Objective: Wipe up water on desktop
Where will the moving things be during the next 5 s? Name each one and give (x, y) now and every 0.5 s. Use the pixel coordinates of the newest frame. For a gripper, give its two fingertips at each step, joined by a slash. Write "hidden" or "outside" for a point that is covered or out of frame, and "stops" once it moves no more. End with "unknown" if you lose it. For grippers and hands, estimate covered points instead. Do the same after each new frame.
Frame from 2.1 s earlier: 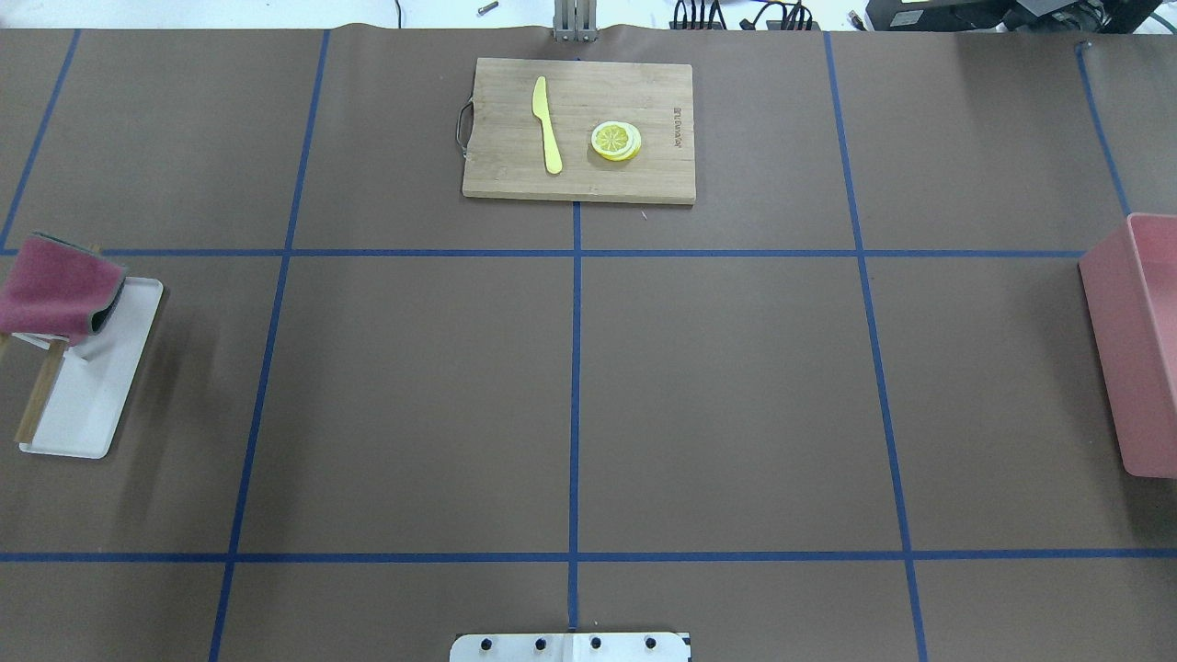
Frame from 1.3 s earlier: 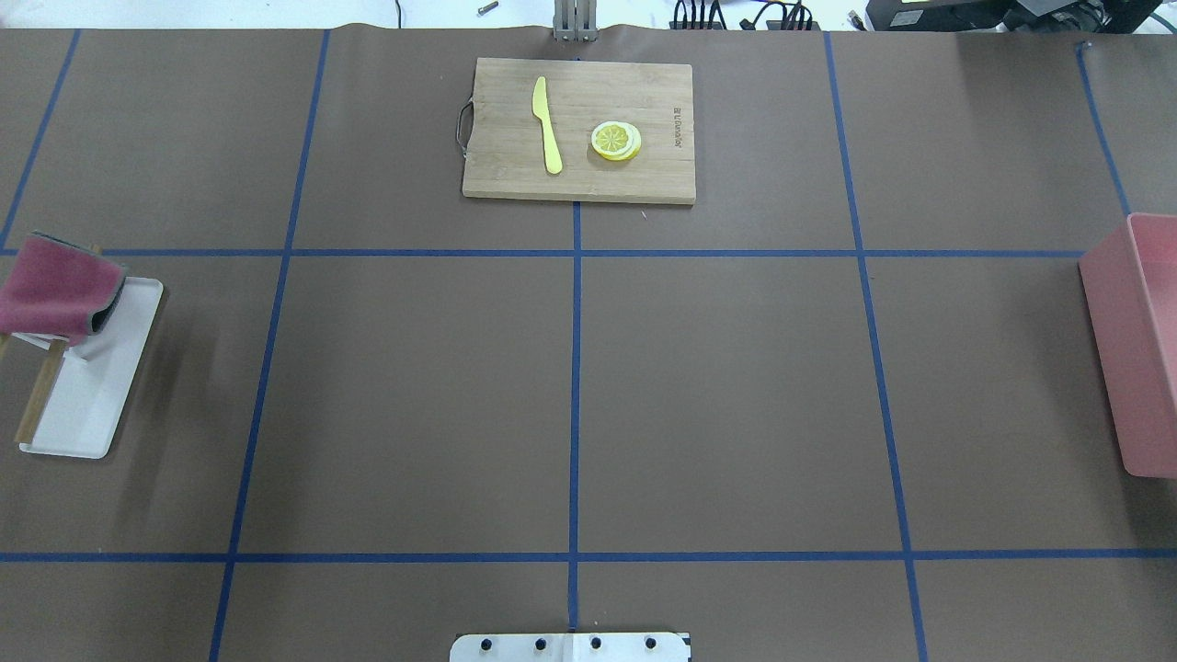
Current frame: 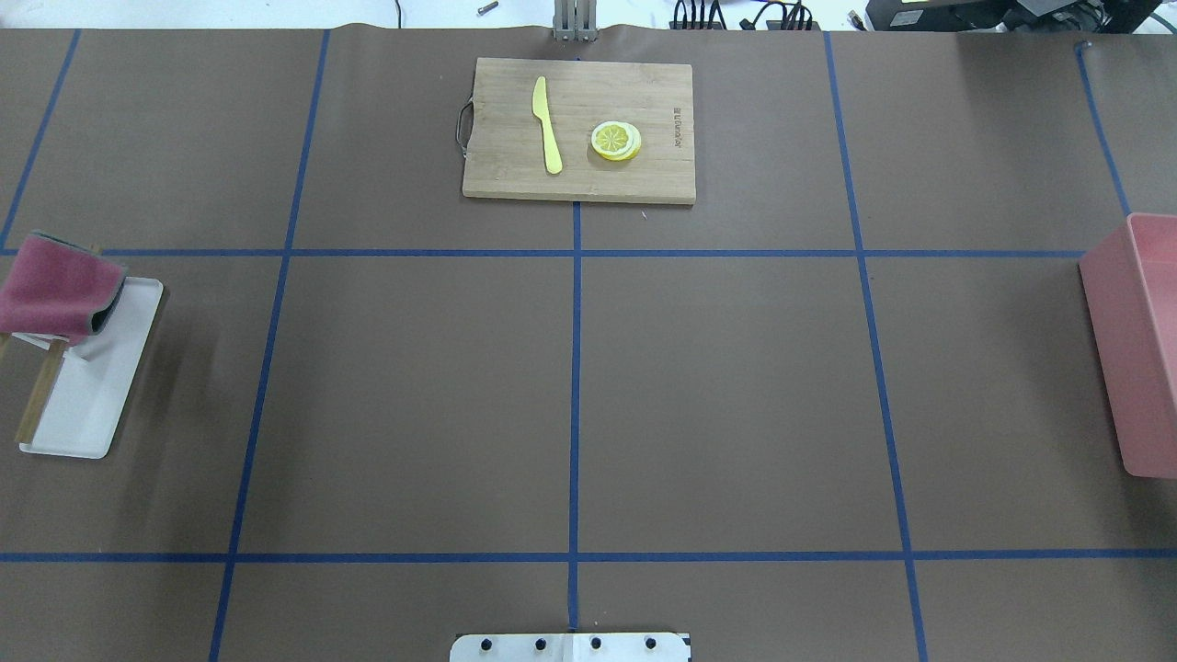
pink cloth: (59, 289) (59, 289) (59, 289) (59, 289) (59, 289) (59, 289) (59, 289) (57, 287) (37, 260) (16, 231) (50, 171)
robot's left gripper: outside outside outside/(4, 254) (5, 253)/(43, 255) (8, 257)/(43, 259) (10, 260)/(41, 262) (10, 262)/(38, 263) (15, 263)/(33, 264) (17, 259)/(18, 259) outside (7, 130)/(8, 130)

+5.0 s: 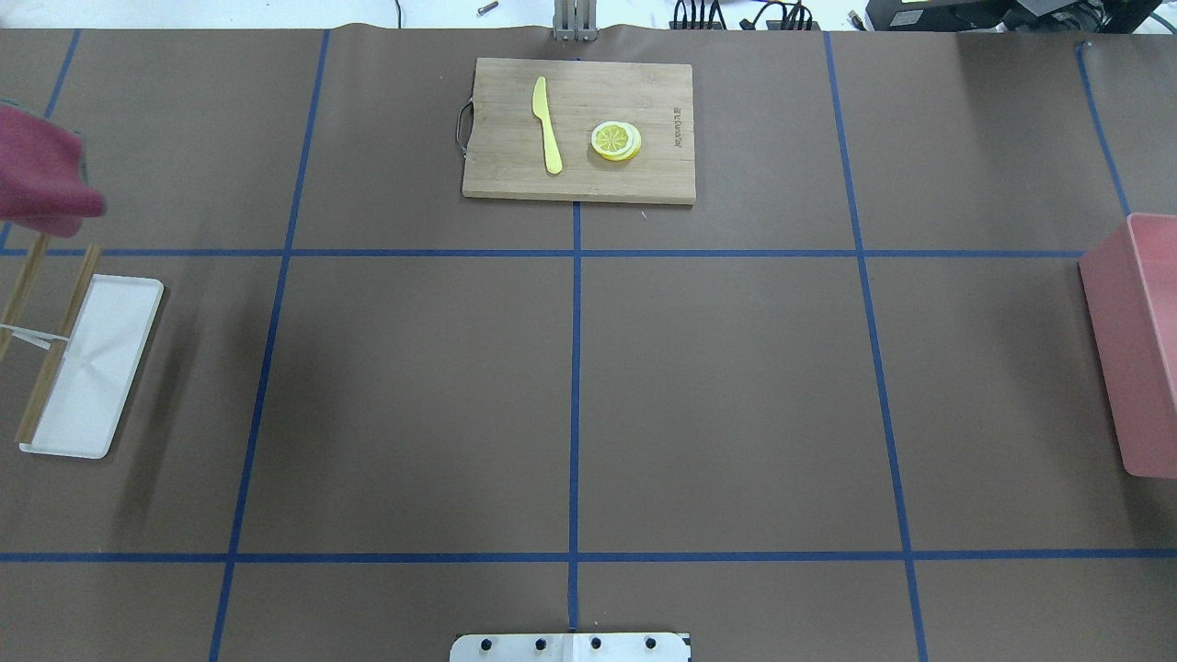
pink cloth: (37, 171) (175, 171) (334, 188) (447, 215) (520, 248) (560, 276) (591, 295) (598, 295) stops
robot's left gripper: outside (136, 129)/(136, 128) (308, 153)/(309, 152) (427, 175)/(428, 174) (506, 209)/(507, 208) (558, 238)/(559, 237) (581, 255)/(582, 254) (592, 255)/(594, 254) (586, 247)/(587, 246) (579, 236)/(580, 235) (586, 245)/(588, 243)
robot's right gripper: outside outside (994, 202)/(1061, 178) (785, 230)/(853, 199) (671, 298)/(728, 255) (642, 315)/(694, 270) (624, 330)/(675, 283) (622, 338)/(672, 290) (622, 339)/(672, 292) stops

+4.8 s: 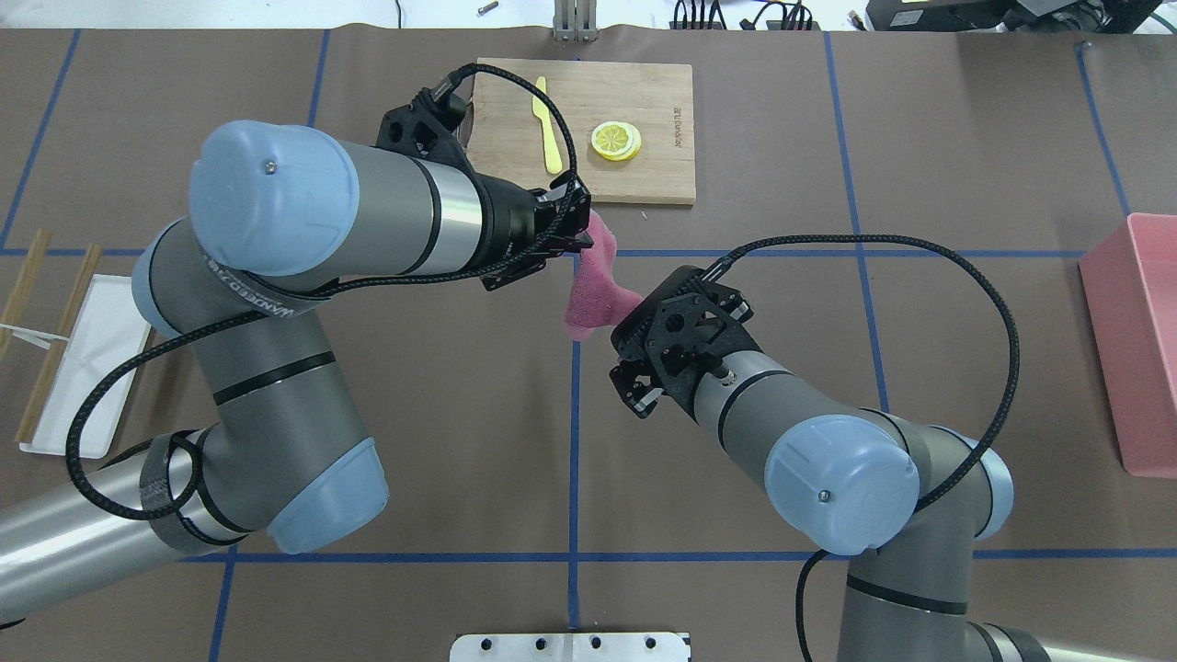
pink cloth: (598, 283) (602, 294) (604, 294) (605, 296) (641, 347) (648, 329) (657, 295) (692, 274) (735, 284) (782, 310) (829, 337)
robot's left gripper: (583, 241)/(585, 240) (593, 257)/(594, 256) (594, 260)/(595, 259) (594, 262)/(595, 261) (544, 257)/(578, 234) (424, 224)/(496, 199) (250, 149)/(331, 161) outside/(32, 124) outside outside outside
robot's right gripper: (621, 341)/(666, 298) (620, 338)/(663, 297) (628, 325)/(653, 301) (642, 309)/(643, 308) (642, 295)/(644, 294) (653, 267)/(655, 266) (677, 228)/(679, 227) (719, 210)/(721, 210) (787, 215)/(789, 214) (877, 247)/(879, 246) (941, 295)/(943, 294)

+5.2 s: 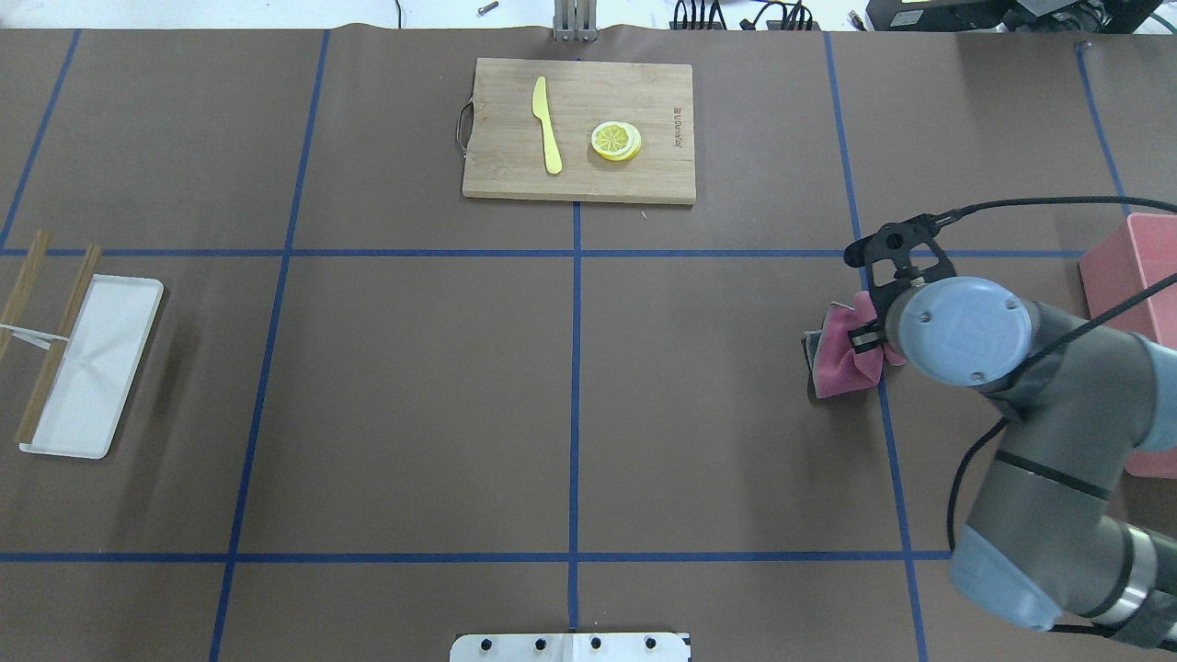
pink cloth: (851, 349) hidden hidden (605, 388) (735, 411) (826, 420) (805, 405) (703, 388) (611, 374) (627, 375) (727, 395)
robot's right gripper: (892, 318)/(894, 318) (710, 353)/(711, 352) (574, 356)/(576, 357) (667, 381)/(669, 381) (841, 408)/(843, 407) (976, 412)/(978, 412) (882, 394)/(884, 393) (701, 388)/(702, 388) (564, 359)/(566, 359) (619, 373)/(620, 373) (789, 405)/(791, 405)

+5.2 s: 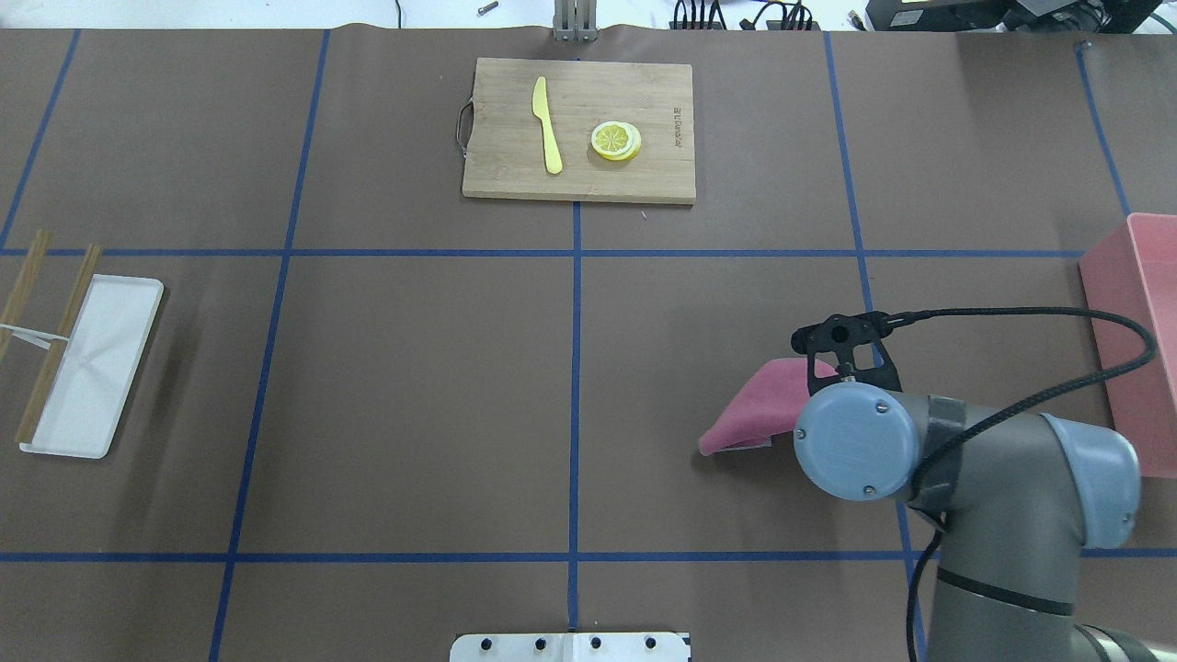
pink cloth: (774, 405) (829, 329) (887, 254) (1102, 246) hidden hidden hidden hidden hidden hidden hidden
robot's right gripper: (872, 416)/(874, 416) (929, 367)/(931, 367) (989, 236)/(992, 236) outside outside outside outside outside outside outside outside

